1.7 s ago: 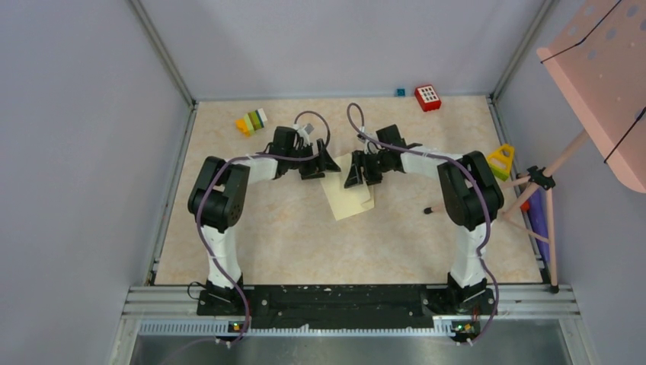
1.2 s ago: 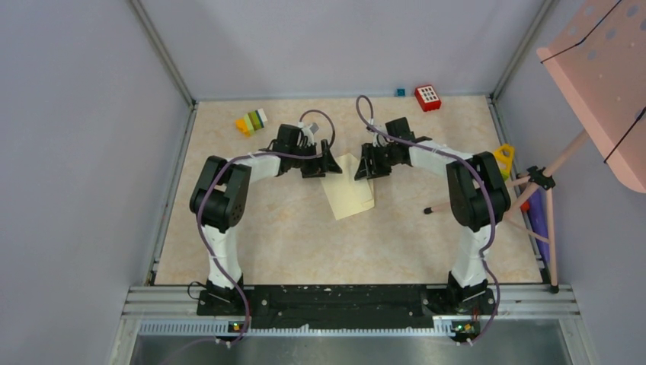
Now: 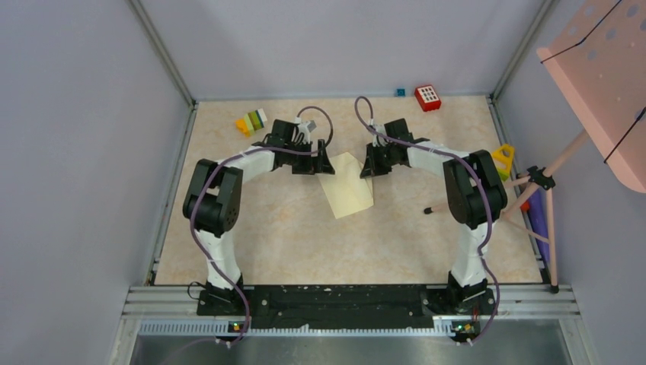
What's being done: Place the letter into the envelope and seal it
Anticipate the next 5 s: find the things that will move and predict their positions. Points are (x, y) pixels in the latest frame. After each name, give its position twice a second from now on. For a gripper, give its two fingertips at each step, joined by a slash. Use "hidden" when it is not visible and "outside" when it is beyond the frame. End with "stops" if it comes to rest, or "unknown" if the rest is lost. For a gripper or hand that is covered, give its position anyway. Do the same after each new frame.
robot's right gripper: (361, 176)/(362, 176) (360, 177)/(361, 177) (359, 177)/(359, 177) (355, 174)/(356, 174) (353, 177)/(353, 177) (350, 177)/(351, 177) (349, 178)/(349, 178) (348, 179)/(349, 179) (347, 178)/(352, 177) (352, 177)/(356, 176) (353, 177)/(353, 177)

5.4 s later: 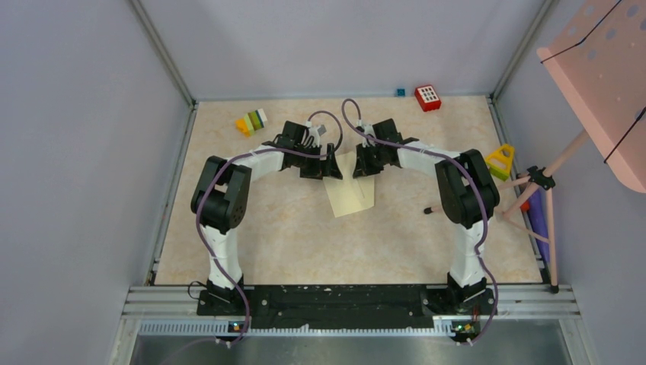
robot's left gripper: (323, 178)/(342, 177) (323, 178)/(342, 177) (323, 178)/(342, 177) (323, 176)/(342, 176) (327, 172)/(345, 172) (319, 163)/(337, 163) (317, 177)/(336, 179) (330, 175)/(348, 177) (323, 181)/(341, 184) (327, 197)/(344, 202) (333, 198)/(349, 202)
robot's right gripper: (353, 176)/(355, 176) (352, 176)/(354, 175) (349, 177)/(352, 177) (354, 171)/(357, 171) (368, 166)/(372, 166) (371, 168)/(376, 167) (378, 162)/(387, 159) (419, 136)/(434, 132) (425, 150)/(444, 146) (433, 153)/(454, 149) (430, 158)/(450, 154)

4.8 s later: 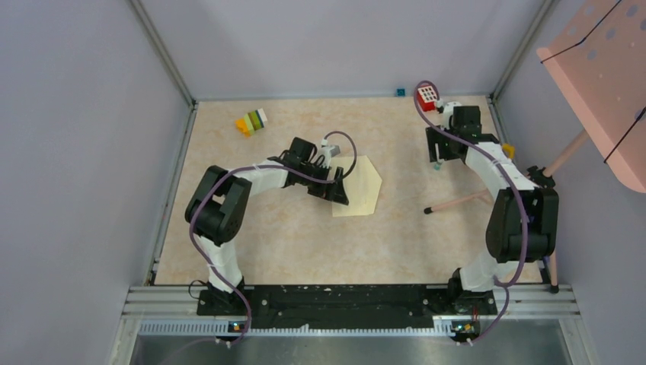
green and white glue stick: (439, 162) (439, 162) hidden hidden hidden hidden hidden (385, 137) (355, 166) (347, 177) (346, 179)
white glue stick cap: hidden hidden hidden hidden hidden hidden hidden (378, 142) (350, 174) (343, 185) (342, 187)
robot's left gripper: (332, 198)/(348, 203) (333, 196)/(349, 200) (330, 180)/(345, 184) (331, 179)/(345, 183) (331, 179)/(345, 183) (331, 178)/(345, 182) (331, 179)/(345, 182) (334, 144)/(343, 161) (338, 160)/(342, 179) (347, 174)/(348, 187) (348, 178)/(349, 185)
robot's right gripper: (432, 156)/(453, 152) (427, 165)/(448, 160) (430, 170)/(448, 167) (429, 173)/(445, 171) (431, 168)/(446, 167) (433, 162)/(447, 160) (437, 161)/(442, 160) (401, 129)/(405, 127) (351, 165)/(352, 162) (346, 171)/(346, 169) (345, 177)/(345, 175)

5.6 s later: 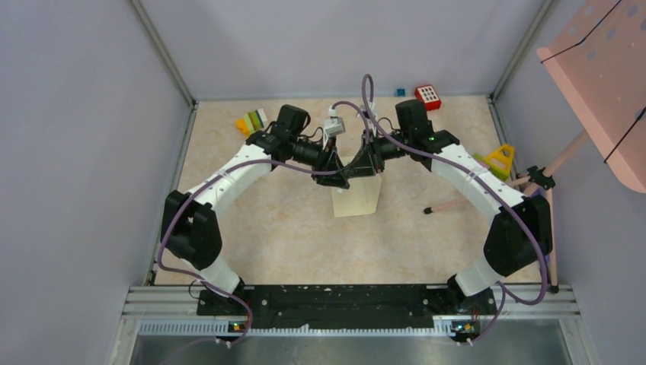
green and white glue stick: (345, 181) (346, 176) (346, 176) (346, 175) (347, 174) (345, 167) (339, 153) (335, 147) (334, 144) (334, 145) (337, 151)
white glue stick cap: (340, 191) hidden (341, 185) (341, 184) (342, 182) (344, 164) (340, 142) (334, 135) (332, 133) (332, 134) (333, 140)
robot's left gripper: (349, 178)/(350, 185) (350, 176)/(351, 182) (348, 170)/(349, 176) (349, 170)/(349, 175) (349, 171)/(350, 174) (350, 169)/(350, 172) (337, 154)/(338, 154) (335, 147)/(336, 147) stops
robot's right gripper: (344, 175)/(345, 173) (345, 170)/(346, 168) (348, 168)/(349, 166) (348, 168)/(348, 166) (348, 167)/(349, 165) (352, 165)/(357, 156) (356, 164)/(362, 154) (339, 159)/(345, 149) (333, 159)/(336, 153) (330, 160)/(331, 156) (330, 163)/(331, 161)

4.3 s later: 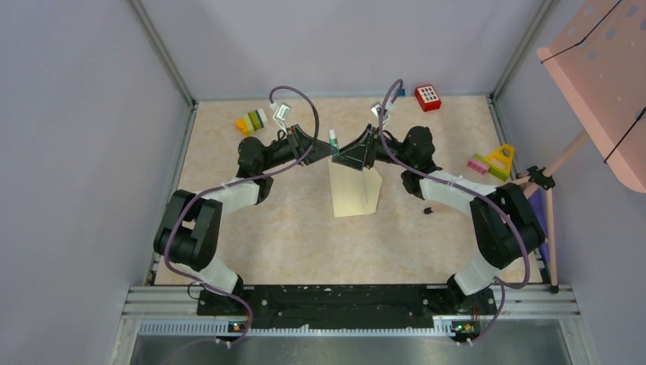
green and white glue stick: (334, 145) (335, 147) (339, 155) (348, 178) (350, 192) (349, 196) (349, 197) (350, 196) (352, 195) (356, 189) (357, 187)
white glue stick cap: (332, 134) (332, 136) (334, 145) (340, 170) (342, 185) (341, 189) (341, 190) (338, 187) (326, 176) hidden hidden
robot's left gripper: (336, 147)/(337, 148) (336, 147)/(337, 148) (323, 145)/(327, 152) (318, 152)/(324, 166) (335, 177)/(338, 191) (341, 186)/(342, 196) (341, 190)/(342, 194) (341, 189)/(341, 192) (327, 174)/(328, 177) (275, 178)/(278, 181) (253, 185)/(257, 187)
robot's right gripper: (332, 158)/(333, 154) (330, 159)/(331, 158) (336, 168)/(337, 166) (353, 192)/(353, 188) (356, 203)/(356, 199) (355, 207)/(355, 203) (355, 207)/(355, 203) (355, 207)/(355, 202) (356, 203)/(356, 199) (361, 197)/(361, 193) (362, 196)/(362, 192)

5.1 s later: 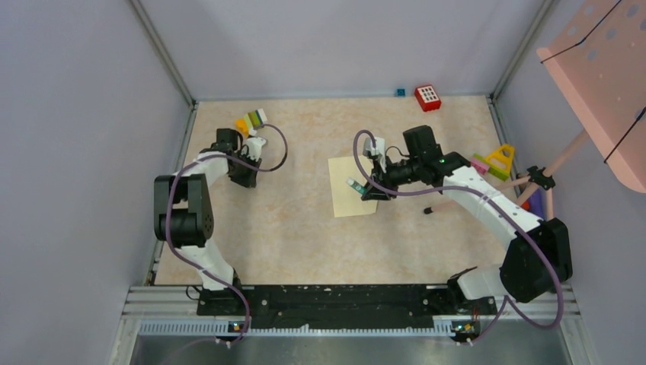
green and white glue stick: (357, 187) (357, 187) (357, 187) (358, 193) (356, 196) (355, 198) (356, 199) (357, 199) (357, 187) (362, 181) (363, 180)
robot's left gripper: (251, 184)/(255, 185) (248, 180)/(255, 183) (242, 173)/(262, 182) (269, 150)/(284, 171) (327, 161)/(330, 190) (347, 183)/(344, 209) (351, 197)/(350, 205) (353, 196)/(352, 200) (349, 178)/(350, 180) (355, 180)/(355, 181) (355, 179)/(355, 180)
robot's right gripper: (362, 196)/(362, 192) (362, 196)/(362, 192) (362, 196)/(362, 192) (363, 202)/(363, 198) (361, 208)/(361, 205) (359, 211)/(358, 207) (359, 211)/(358, 208) (362, 213)/(359, 197) (371, 205)/(374, 176) (368, 195)/(373, 166) (368, 194)/(370, 172)

